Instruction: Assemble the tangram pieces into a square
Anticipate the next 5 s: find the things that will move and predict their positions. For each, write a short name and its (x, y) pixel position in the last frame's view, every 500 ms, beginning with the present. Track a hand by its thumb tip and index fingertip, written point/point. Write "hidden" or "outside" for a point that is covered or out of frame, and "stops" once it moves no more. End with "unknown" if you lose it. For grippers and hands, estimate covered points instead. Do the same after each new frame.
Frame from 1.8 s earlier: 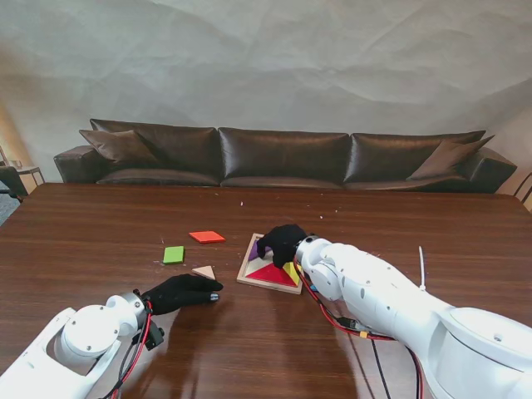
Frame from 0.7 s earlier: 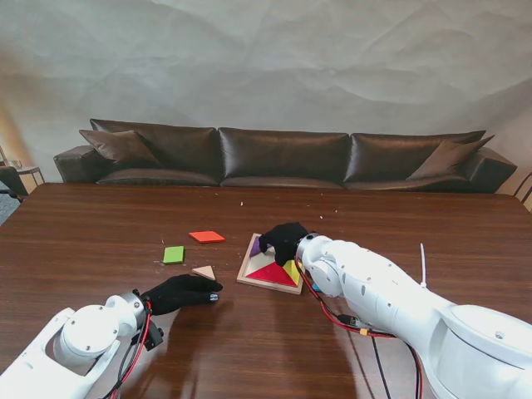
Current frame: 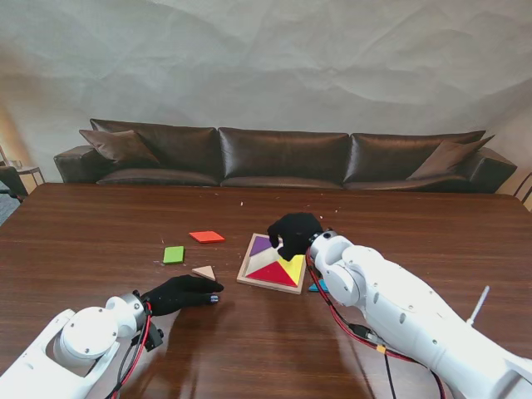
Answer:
right robot hand: (285, 259)/(275, 246) (312, 280)/(307, 264) (316, 288)/(313, 268) (319, 291)/(318, 269) (322, 293)/(321, 271) (322, 294)/(320, 274) (321, 294)/(319, 275) (321, 291)/(319, 273) stops

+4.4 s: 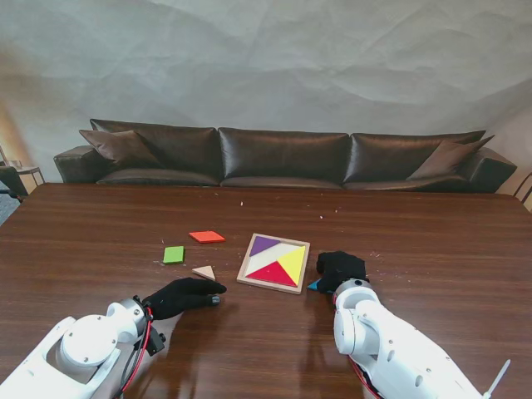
blue triangle piece: (320, 286) (321, 285) (321, 284) (322, 283) (322, 282) (316, 274) (300, 263) (281, 258) (263, 254) stops
right robot hand: (321, 289)/(320, 273) (321, 290)/(320, 274) (321, 290)/(321, 275) (322, 290)/(321, 276) (321, 289)/(321, 274) (315, 281)/(313, 266) (301, 269)/(297, 253) (281, 263)/(279, 248) (262, 257)/(261, 244) (262, 257)/(262, 244) (261, 253)/(264, 241)

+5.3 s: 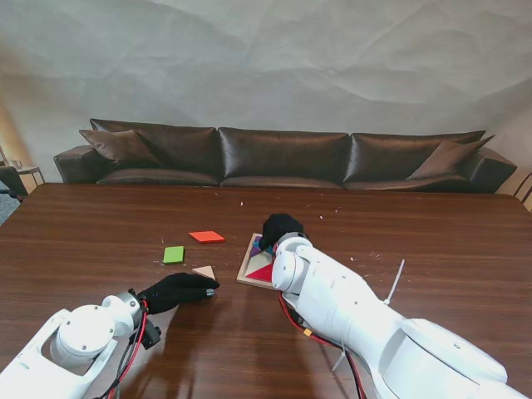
blue triangle piece: (265, 246) (267, 249) (268, 251) (271, 250) (275, 247) stops
right robot hand: (262, 249)/(267, 238) (265, 251)/(271, 240) (265, 254)/(272, 243) (268, 253)/(275, 241) (271, 249)/(279, 240) (272, 247)/(280, 239) (272, 246)/(281, 239) (274, 247)/(283, 239) (273, 250)/(280, 240) (276, 253)/(282, 240) (278, 255)/(278, 241)

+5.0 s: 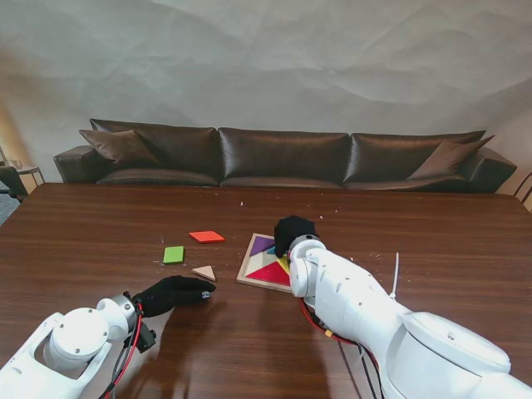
right robot hand: (278, 255)/(278, 241) (278, 254)/(278, 241) (278, 250)/(278, 238) (270, 245)/(276, 234) (264, 251)/(273, 242) (264, 253)/(273, 243) (267, 253)/(273, 243) (271, 252)/(270, 242) (275, 254)/(267, 244) (273, 260)/(261, 250) (272, 259)/(262, 252)

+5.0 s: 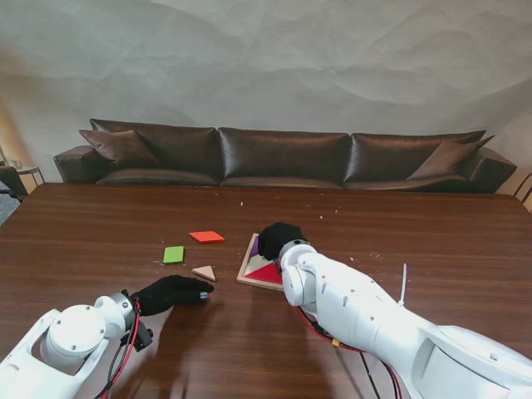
right robot hand: (272, 259)/(262, 252) (274, 257)/(265, 249) (275, 256)/(267, 247) (278, 249)/(270, 239) (294, 251)/(289, 239) (292, 256)/(287, 244) (287, 261)/(282, 249) (281, 265)/(275, 254) (275, 269)/(266, 263) (266, 267)/(256, 258) (264, 267)/(252, 257)

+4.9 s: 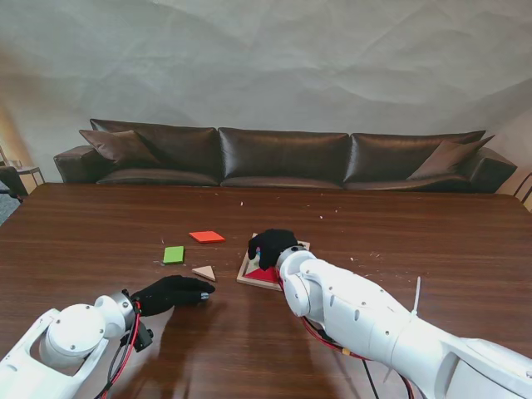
blue triangle piece: (266, 259) (267, 259) (268, 259) (268, 258) (269, 257) (270, 255) (270, 255) (270, 255) (270, 255) (273, 253) (278, 252)
right robot hand: (263, 268)/(251, 257) (266, 265)/(254, 256) (269, 262)/(258, 255) (275, 259)/(263, 252) (282, 256)/(270, 248) (288, 252)/(279, 242) (277, 261)/(265, 251) (270, 267)/(256, 258) (270, 269)/(255, 260) (273, 266)/(259, 259) (278, 263)/(264, 257)

